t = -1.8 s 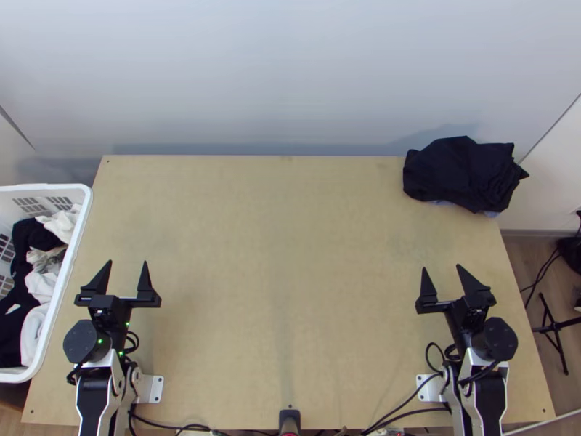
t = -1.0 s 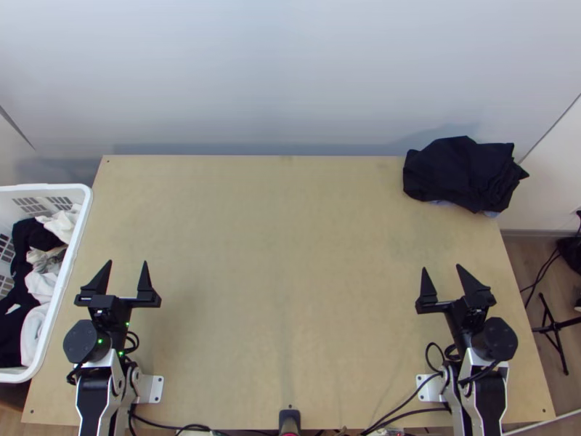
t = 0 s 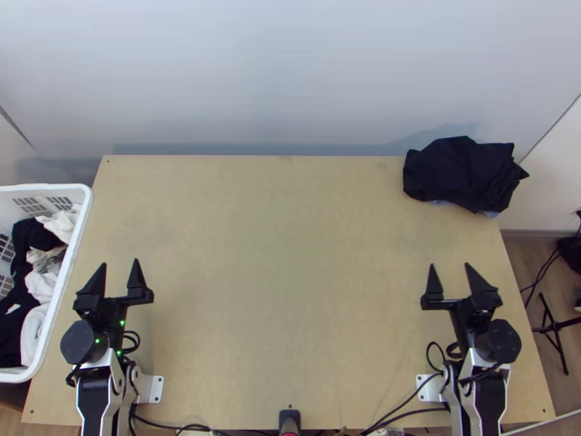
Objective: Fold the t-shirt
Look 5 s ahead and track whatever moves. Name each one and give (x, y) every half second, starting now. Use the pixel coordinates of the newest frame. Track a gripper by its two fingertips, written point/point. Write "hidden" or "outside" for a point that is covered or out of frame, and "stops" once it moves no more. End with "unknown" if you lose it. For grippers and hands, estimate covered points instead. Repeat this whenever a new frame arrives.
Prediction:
robot's left gripper: (109, 264)/(142, 261) (88, 245)/(124, 242) (60, 200)/(101, 195) (73, 156)/(112, 149) (68, 158)/(107, 152) (9, 196)/(47, 183) outside/(33, 210) (22, 220)/(52, 208) (35, 222)/(63, 211) (62, 216)/(68, 214) (64, 225)/(71, 222)
robot's right gripper: (430, 263)/(466, 262) (457, 241)/(499, 244) (448, 192)/(489, 191) (423, 143)/(463, 142) (400, 145)/(438, 141) (352, 156)/(387, 145) (316, 170)/(351, 151) (307, 175)/(342, 153) (308, 173)/(343, 151) (307, 167)/(344, 146) (305, 166)/(342, 144)

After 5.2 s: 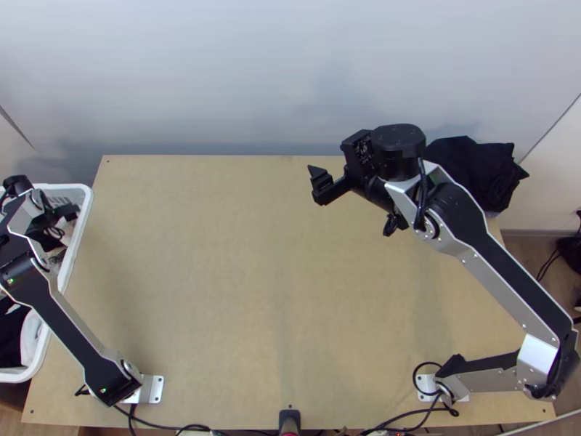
white t-shirt with orange and grey print: (58, 231) (58, 231) (58, 230) (55, 229) (53, 225) (33, 213) (27, 227) (29, 205) (55, 160) (113, 161) (179, 174)
robot's left gripper: (52, 229)/(76, 221) (51, 227)/(77, 218) (86, 236)/(86, 236) (67, 219)/(67, 219) (46, 203)/(46, 203) (7, 169)/(7, 169) outside outside outside outside outside
robot's right gripper: (304, 167)/(339, 146) (301, 169)/(335, 148) (294, 164)/(329, 143) (288, 165)/(323, 143) (283, 167)/(317, 143) (284, 164)/(319, 139) (296, 155)/(333, 130) (323, 156)/(363, 132) (376, 182)/(418, 164) (402, 202)/(445, 187) (416, 216)/(460, 204)

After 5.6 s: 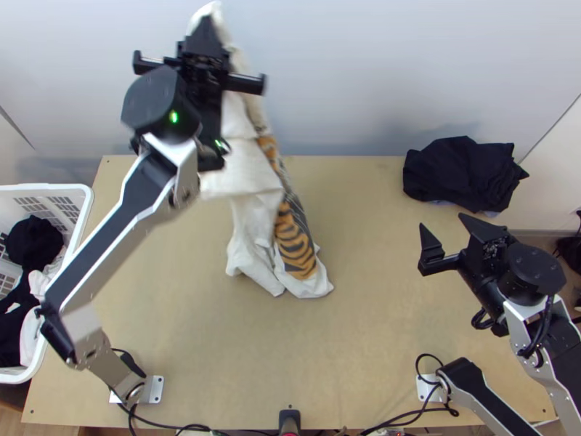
white t-shirt with orange and grey print: (259, 189) (242, 198) (225, 207) (212, 213) (209, 214) (209, 214) (209, 214) (209, 214) (213, 215) (243, 225) (288, 230)
robot's left gripper: (215, 15)/(215, 15) (111, 78)/(111, 78) (111, 174)/(111, 174) (77, 214)/(116, 213) (56, 236)/(99, 231) (50, 259)/(93, 249) (55, 268)/(97, 258) (59, 260)/(101, 252) (61, 248)/(103, 242) (88, 235)/(129, 235) (147, 241)/(181, 257)
robot's right gripper: (416, 224)/(458, 213) (404, 231)/(443, 219) (389, 236)/(425, 224) (355, 258)/(384, 248) (321, 272)/(347, 259) (284, 278)/(308, 260) (255, 267)/(278, 248) (243, 246)/(249, 241) (243, 229)/(244, 229) (257, 175)/(258, 175) (282, 146)/(283, 145)

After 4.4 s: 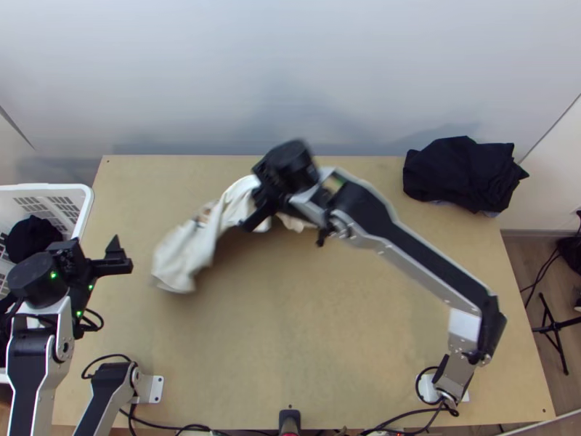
white t-shirt with orange and grey print: (231, 223) (292, 229) (269, 233) (289, 225) (290, 225) (290, 223) (276, 220) (231, 210) (245, 217) (251, 220) (251, 223)
robot's left gripper: (83, 237)/(123, 236) (134, 241)/(170, 254) (208, 233)/(238, 259) (268, 246)/(296, 271) (291, 251)/(320, 272) (294, 265)/(298, 268) (263, 236)/(263, 236) (144, 168)/(146, 166) (130, 206)/(146, 193) (158, 244)/(183, 249) (154, 215)/(179, 222)
robot's right gripper: (250, 188)/(251, 188) (280, 147)/(280, 147) (291, 148)/(292, 148) (306, 142)/(307, 142) (313, 140)/(314, 140) (310, 139)/(311, 139) (309, 139)/(310, 138) (311, 140)/(312, 140) (306, 145)/(307, 144) (305, 145)/(306, 145) (302, 150)/(303, 149)

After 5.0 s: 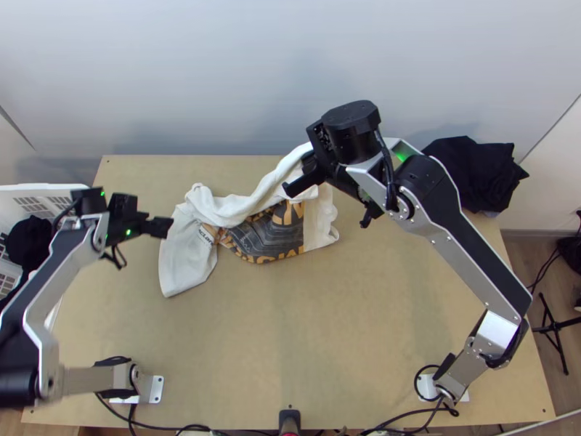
white t-shirt with orange and grey print: (251, 223) (251, 226) (251, 227) (251, 228) (245, 222) (231, 175) (288, 187) (440, 205) (467, 195) (394, 166) (315, 154)
robot's left gripper: (154, 215)/(179, 222) (177, 206)/(200, 207) (189, 199)/(211, 195) (218, 203)/(219, 203) (182, 172)/(182, 172) (104, 149)/(104, 149) (53, 159)/(58, 158) (75, 220)/(90, 229) (116, 245)/(133, 253) (127, 245)/(146, 253) (131, 248)/(151, 254)
robot's right gripper: (302, 150)/(303, 149) (300, 153)/(301, 152) (297, 155)/(298, 154) (297, 155)/(298, 154) (297, 154)/(298, 153) (356, 115)/(357, 114) (488, 70)/(489, 70) (543, 82)/(544, 82) (513, 89)/(514, 89) (451, 25)/(452, 25) outside

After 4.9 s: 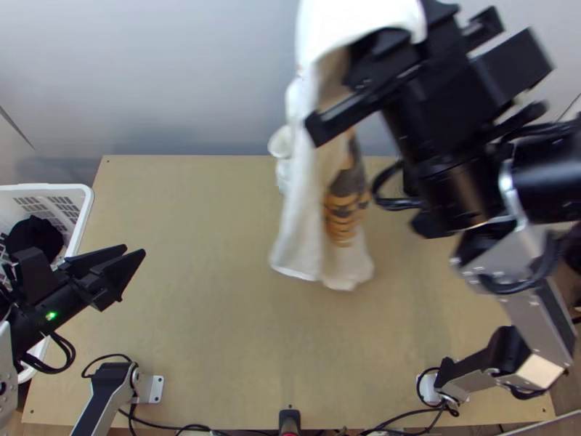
white t-shirt with orange and grey print: (327, 151) (293, 177) (358, 245) (347, 265) (350, 262) (354, 260) (356, 258) (359, 257) (361, 251) stops
robot's left gripper: (131, 248)/(150, 254) (132, 244)/(152, 248) (141, 247)/(160, 249) (156, 248)/(174, 251) (226, 263)/(247, 278) (298, 284)/(316, 314) (337, 292)/(354, 323) (347, 300)/(361, 331) (346, 312)/(346, 314) (345, 293)/(348, 298) (336, 313)/(340, 319)
robot's right gripper: outside outside (394, 108)/(395, 108) (369, 146)/(370, 146) (359, 131)/(360, 131) (389, 129)/(390, 129) (408, 124)/(409, 124) (412, 124)/(413, 124) (415, 124)/(416, 124) (413, 126)/(414, 126) (415, 122)/(416, 122)

